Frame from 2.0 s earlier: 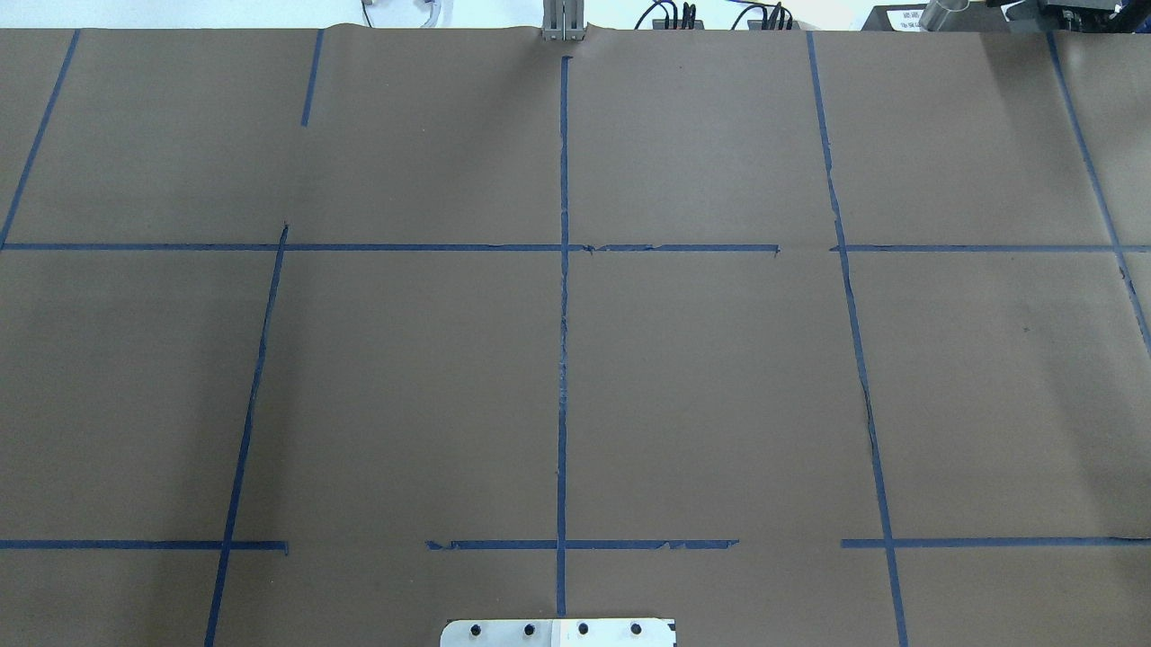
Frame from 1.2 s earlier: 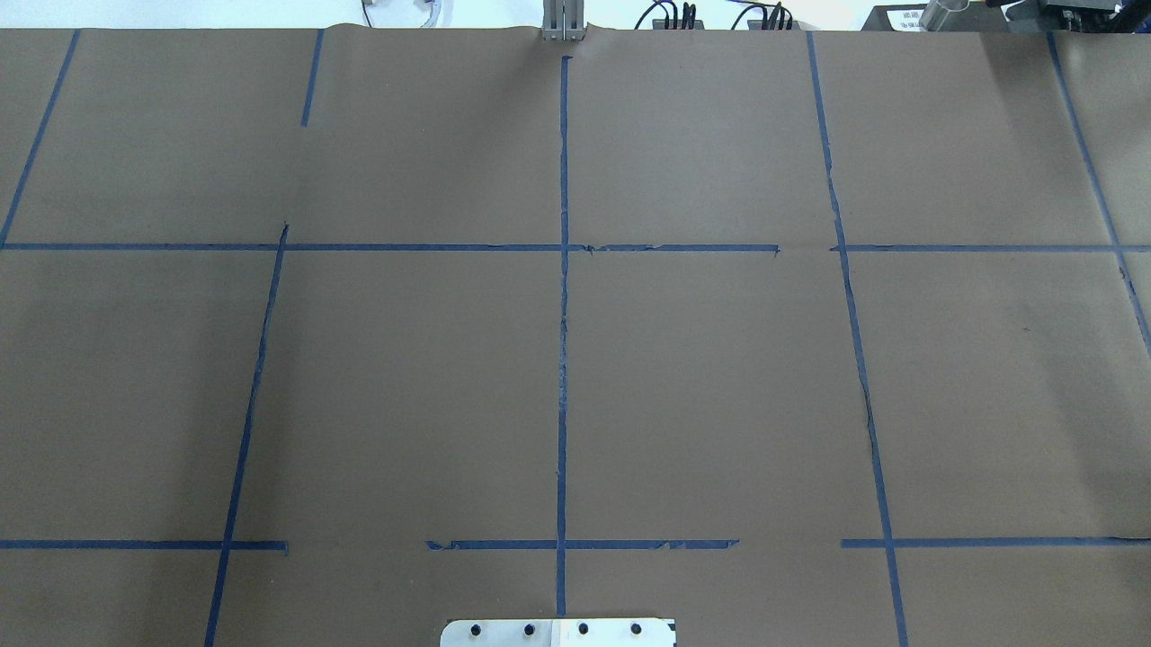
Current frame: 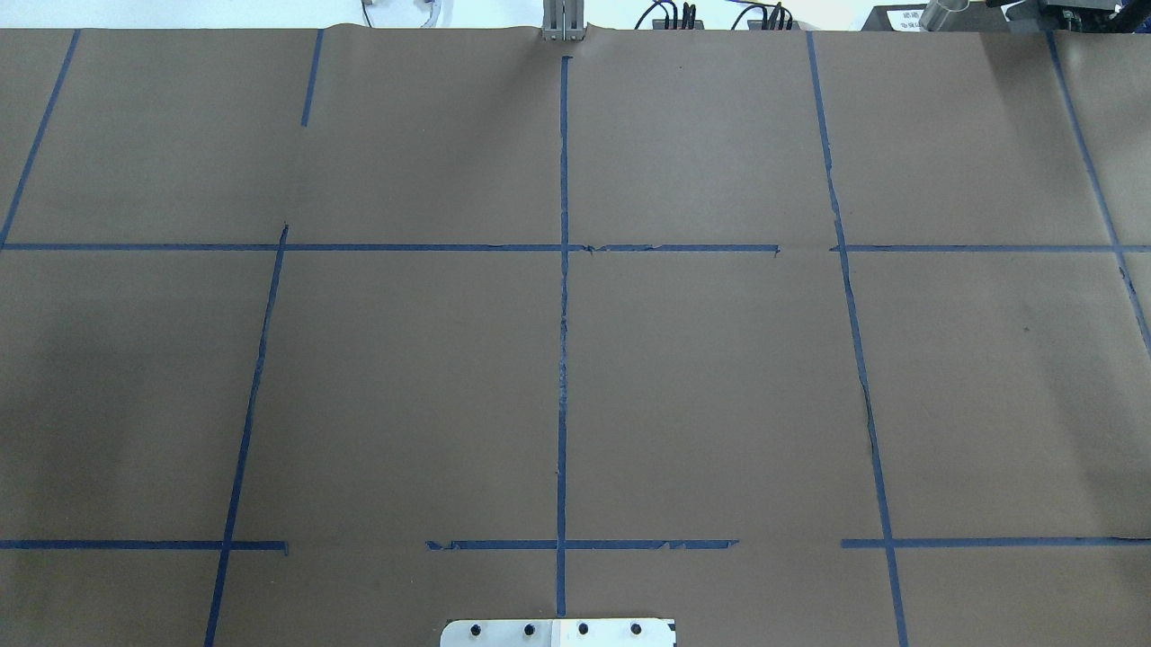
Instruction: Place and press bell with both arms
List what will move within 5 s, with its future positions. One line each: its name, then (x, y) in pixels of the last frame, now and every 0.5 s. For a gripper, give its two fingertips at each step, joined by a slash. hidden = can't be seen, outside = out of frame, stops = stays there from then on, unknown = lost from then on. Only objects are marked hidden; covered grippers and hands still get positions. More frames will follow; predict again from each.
blue desk bell: hidden hidden hidden hidden hidden hidden (25, 320) (196, 277) (407, 264) (498, 274) (550, 287)
robot's left gripper: outside outside outside outside outside outside outside/(15, 364) (164, 261)/(218, 263) (401, 267)/(452, 263) (501, 270)/(547, 265) (533, 291)/(579, 288)

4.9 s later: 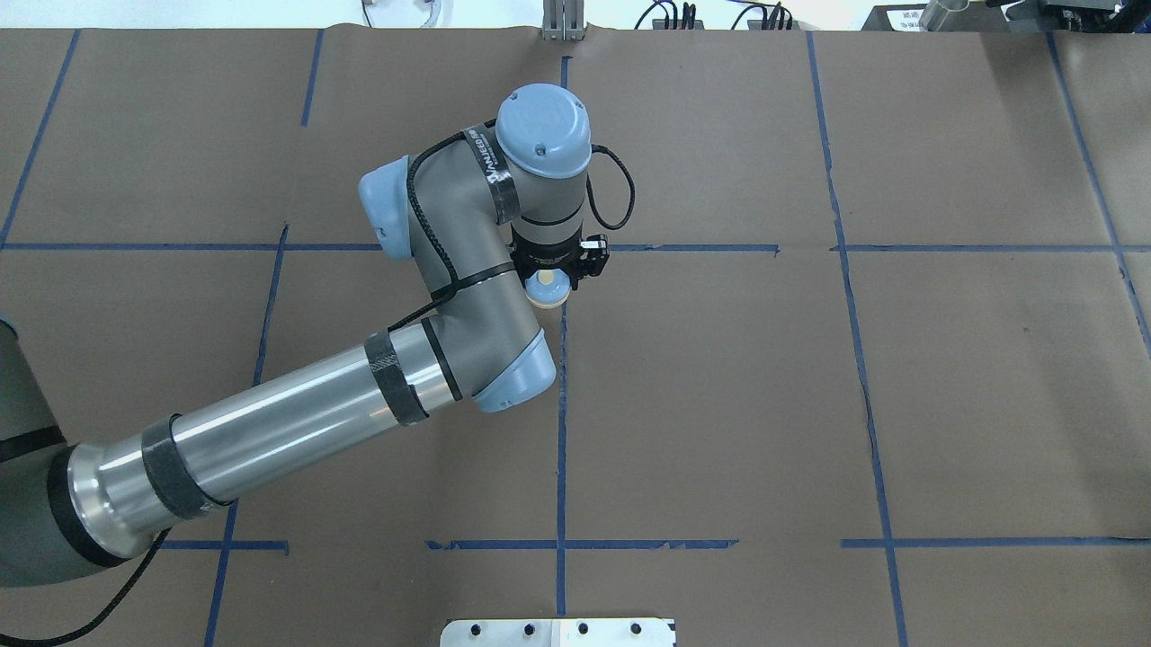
robot's left gripper: (531, 290)/(577, 287) (540, 294)/(585, 292) (539, 298)/(588, 295) (526, 269)/(593, 268) (402, 231)/(471, 237) (225, 200)/(296, 213) (49, 169)/(122, 187) (18, 168)/(91, 187) stops
robot's right gripper: outside outside outside outside outside (926, 220)/(993, 214) (695, 248)/(766, 247) (565, 268)/(615, 270) (571, 288)/(572, 288) stops

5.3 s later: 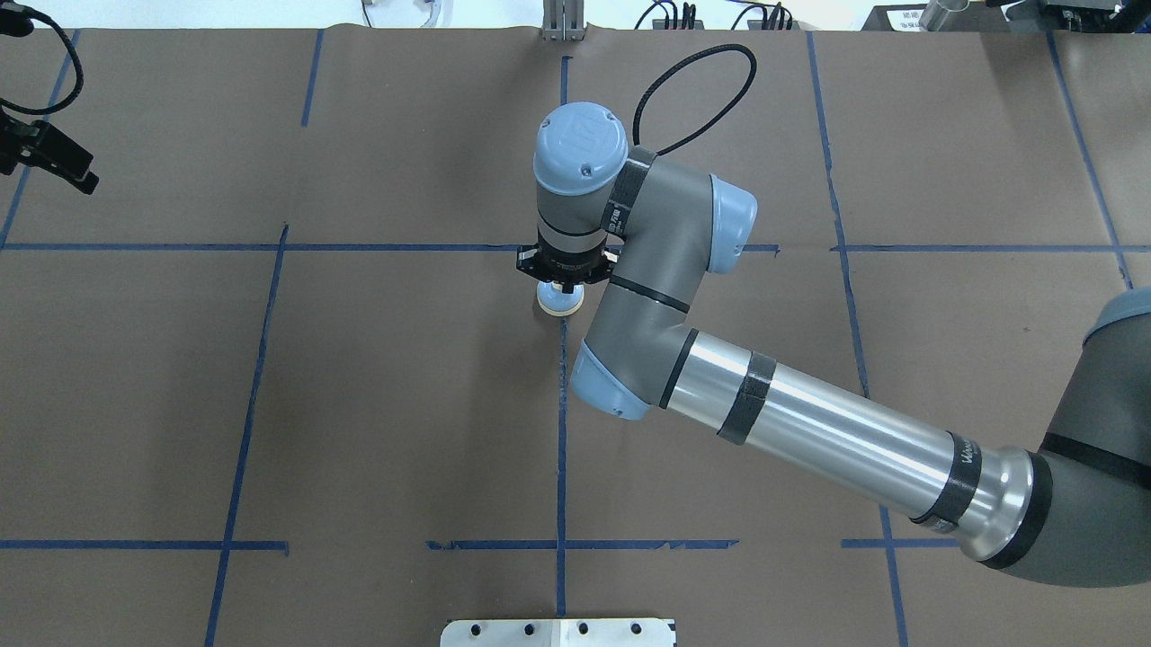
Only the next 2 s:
robot's left gripper: (17, 168)/(92, 186) (14, 175)/(89, 193) outside/(1, 231) outside outside
robot's right gripper: (552, 275)/(552, 275) (571, 219)/(589, 222) (703, 167)/(766, 171) (949, 173)/(1010, 164) outside

